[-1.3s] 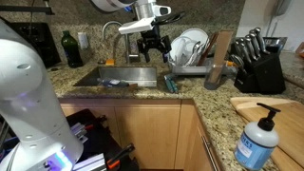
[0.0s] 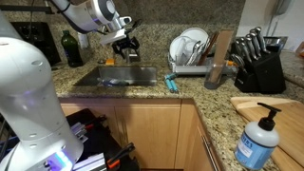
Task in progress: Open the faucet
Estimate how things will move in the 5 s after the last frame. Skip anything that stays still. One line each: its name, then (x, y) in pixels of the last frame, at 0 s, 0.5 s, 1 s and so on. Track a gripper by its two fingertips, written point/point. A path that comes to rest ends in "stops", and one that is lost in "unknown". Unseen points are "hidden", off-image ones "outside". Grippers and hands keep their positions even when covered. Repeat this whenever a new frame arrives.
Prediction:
gripper: (138, 55)/(125, 59) (137, 49)/(126, 53) (135, 43)/(124, 44) (136, 47)/(126, 46) (140, 48)/(130, 48) (138, 51)/(129, 50) (143, 47)/(135, 47) (142, 50)/(133, 48) (142, 48)/(134, 47) (144, 49)/(136, 47) (144, 54)/(136, 52)

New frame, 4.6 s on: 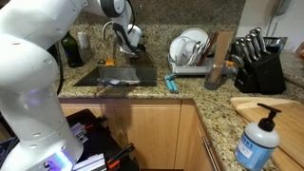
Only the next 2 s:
gripper: (144, 51)/(136, 49) (143, 53)/(137, 52) (142, 49)/(140, 49) (149, 46)/(147, 47) (150, 52)/(145, 53)

